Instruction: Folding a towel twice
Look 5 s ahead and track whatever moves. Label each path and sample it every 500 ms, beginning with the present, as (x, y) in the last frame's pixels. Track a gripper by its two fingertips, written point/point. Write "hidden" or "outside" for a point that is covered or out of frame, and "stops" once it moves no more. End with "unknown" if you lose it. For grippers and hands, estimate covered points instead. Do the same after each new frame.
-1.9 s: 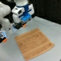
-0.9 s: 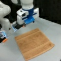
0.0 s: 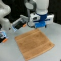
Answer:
gripper: (36, 29)/(45, 27) (40, 33)/(49, 32) (44, 37)/(52, 36) (48, 39)/(57, 39) (50, 42)/(59, 42) (49, 42)/(57, 43) (48, 43)/(56, 44) (49, 44)/(57, 45) (49, 44)/(57, 45) (48, 45)/(56, 46) (48, 45)/(56, 46)

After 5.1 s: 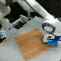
brown towel: (33, 43) (33, 43) (33, 43) (33, 43) (33, 43) (33, 43) (32, 42) (32, 41) (31, 41) (31, 40) (31, 39)
gripper: (49, 45)/(56, 46) (51, 45)/(53, 45) (52, 44)/(52, 44) (53, 41)/(53, 41) (52, 40)/(53, 40) (47, 37)/(47, 37) (40, 35)/(41, 35) (40, 35)/(40, 35) (40, 32)/(40, 32) (38, 31)/(38, 31) (37, 30)/(38, 30)

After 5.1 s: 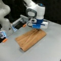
brown towel: (30, 39) (30, 38) (30, 37) (30, 37) (30, 37) stops
gripper: (37, 30)/(38, 30) (37, 28)/(37, 28) (36, 26)/(36, 26) (35, 26)/(36, 26) (35, 27)/(36, 27) (34, 27)/(37, 27) (32, 26)/(38, 26) (31, 23)/(38, 24) (35, 25)/(42, 25) (40, 28)/(47, 28) (40, 29)/(47, 29)

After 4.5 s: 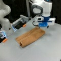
brown towel: (30, 37) (30, 37) (30, 37) (30, 37) (30, 37) (30, 37) (30, 37) (30, 37) (30, 37) (29, 37) (28, 38)
gripper: (40, 28)/(47, 28) (40, 29)/(47, 29) (40, 30)/(47, 31) (41, 32)/(48, 32) (41, 32)/(47, 33) (40, 32)/(47, 33) (39, 32)/(46, 33) (40, 33)/(45, 33) (42, 33)/(43, 33) (40, 30)/(41, 30) (37, 27)/(37, 27)

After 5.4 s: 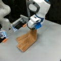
brown towel: (28, 40) (27, 40) (27, 41) (26, 42) (26, 42) (26, 42) (25, 42) (25, 42) (25, 43) (25, 43) (25, 42)
gripper: (33, 29)/(34, 29) (32, 30)/(32, 30) (31, 32)/(31, 31) (27, 36)/(28, 35) (25, 38)/(25, 38) (24, 41)/(24, 41) (23, 44)/(24, 43) (22, 45)/(23, 44) (22, 46)/(22, 45) (22, 46)/(23, 46) (21, 48)/(24, 44)

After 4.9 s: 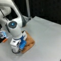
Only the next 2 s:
gripper: (21, 48)/(24, 44) (19, 49)/(23, 43) (15, 45)/(20, 39) (15, 40)/(20, 34) (18, 35)/(23, 29)

